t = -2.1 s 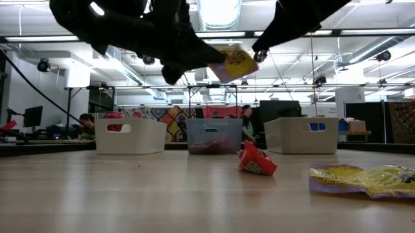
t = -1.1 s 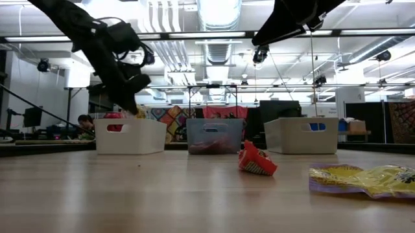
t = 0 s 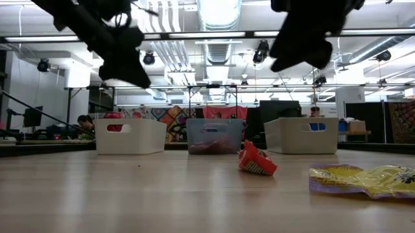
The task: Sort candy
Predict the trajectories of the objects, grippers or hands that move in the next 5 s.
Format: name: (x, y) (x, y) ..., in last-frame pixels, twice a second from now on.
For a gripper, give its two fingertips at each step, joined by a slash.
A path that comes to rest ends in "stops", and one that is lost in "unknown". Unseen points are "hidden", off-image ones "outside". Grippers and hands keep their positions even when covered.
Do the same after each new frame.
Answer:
red candy packet: hidden hidden hidden hidden hidden hidden hidden (253, 52) (244, 77) (232, 107) (221, 137)
robot's left gripper: (147, 87)/(149, 85) (155, 61)/(156, 57) (155, 64)/(157, 61) (155, 66)/(156, 62) (154, 68)/(155, 65) (154, 68)/(155, 65) (155, 65)/(156, 62) (154, 64)/(155, 60) (151, 67)/(152, 63) stops
robot's right gripper: (271, 57)/(273, 68) outside outside outside outside outside (385, 113)/(385, 113) (258, 47)/(258, 47) (218, 57)/(218, 57) (224, 99)/(224, 99) (223, 108)/(226, 108)

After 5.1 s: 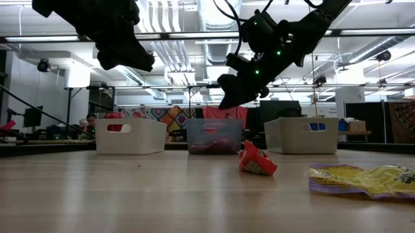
pinkish red candy packet: hidden hidden hidden hidden hidden (58, 120) (167, 76) (170, 72) (174, 69) (184, 73) (238, 86)
robot's left gripper: (150, 68)/(151, 65) (129, 63)/(127, 58) (58, 87)/(39, 75) outside outside (72, 112)/(71, 112) (151, 84)/(151, 84) (157, 86)/(157, 85) (163, 79)/(163, 79) (163, 79)/(164, 76) (147, 77)/(146, 72)
robot's right gripper: (222, 107)/(227, 107) (226, 80)/(232, 81) (242, 57)/(246, 63) (247, 67)/(250, 72) (247, 69)/(251, 73) (235, 75)/(237, 78) (195, 81)/(196, 77) (183, 75)/(186, 69) (182, 72)/(183, 68) (184, 71)/(184, 71) (246, 79)/(246, 79)

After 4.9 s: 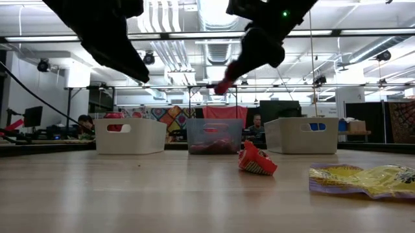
pinkish red candy packet: (226, 79) (285, 113) hidden hidden hidden hidden hidden hidden hidden hidden hidden
crumpled red candy packet: (256, 160) (256, 160) (256, 160) (256, 160) (256, 160) (256, 160) (256, 160) (256, 160) (258, 160) (269, 159) (263, 149)
robot's left gripper: (146, 79)/(146, 74) (150, 78)/(151, 73) (151, 78)/(152, 73) (152, 78)/(153, 73) (152, 78)/(153, 73) (164, 57)/(158, 49) (200, 47)/(194, 40) (235, 75)/(229, 73) (245, 142)/(238, 151) (257, 164)/(255, 172) (254, 161)/(254, 161)
robot's right gripper: (230, 79)/(230, 78) (285, 105)/(286, 104) (295, 120)/(297, 119) (293, 117)/(297, 116) (274, 76)/(277, 78) (285, 56)/(285, 62) (323, 56)/(320, 64) (330, 59)/(327, 67) (332, 71)/(329, 77) (328, 73)/(326, 79) (324, 73)/(322, 79)

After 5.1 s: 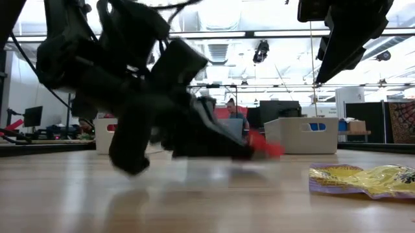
crumpled red candy packet: (261, 146) (229, 72) (204, 83) (209, 105) (212, 121) (215, 134) stops
robot's left gripper: (251, 150)/(251, 150) (226, 73)/(226, 73) (204, 83)/(204, 83) (210, 103)/(210, 103) (210, 116)/(211, 117) (206, 110)/(211, 112) (194, 73)/(197, 72) (164, 54)/(162, 49) (161, 45)/(159, 38) (159, 46)/(156, 39) (161, 39)/(159, 31)
robot's right gripper: (324, 73)/(322, 79) (319, 68)/(317, 75) (318, 68)/(316, 75) (317, 69)/(315, 75) (317, 69)/(314, 75) (316, 69)/(314, 75) (328, 65)/(327, 74) (350, 91)/(338, 96) (377, 96)/(354, 105) (387, 77)/(383, 78) outside/(382, 80)

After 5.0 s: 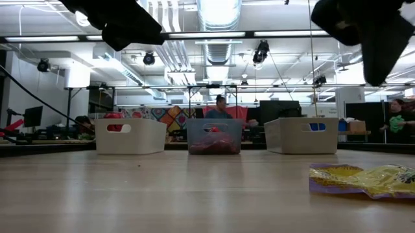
yellow and purple candy bag: (370, 181) (368, 179) (363, 177) (341, 128) (293, 9) hidden hidden hidden hidden (169, 51) (142, 98)
robot's left gripper: (161, 39)/(159, 31) (164, 36)/(161, 27) (164, 34)/(162, 24) (171, 34)/(169, 24) outside outside outside outside outside (163, 55)/(163, 55) (131, 106)/(131, 106)
robot's right gripper: outside/(382, 80) outside/(380, 159) outside/(393, 195) (371, 139)/(371, 139) outside outside outside outside outside outside/(263, 3) (256, 29)/(260, 39)

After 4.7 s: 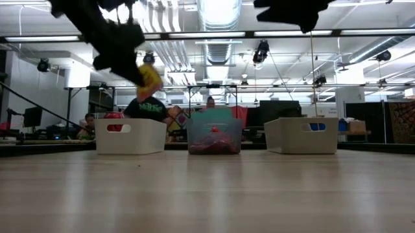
yellow and purple candy bag: (148, 83) (137, 108) (136, 115) (135, 122) hidden hidden hidden hidden hidden hidden hidden
robot's left gripper: (143, 84)/(143, 84) (131, 116)/(131, 116) (133, 123)/(134, 123) (130, 114)/(134, 114) (134, 102)/(138, 102) (154, 65)/(156, 62) (161, 49)/(161, 45) stops
robot's right gripper: (255, 6)/(258, 18) (256, 31)/(260, 40) (257, 29)/(261, 41) (258, 30)/(262, 42) (259, 33)/(263, 44) (261, 30)/(264, 45) (376, 83)/(383, 105) outside outside outside outside

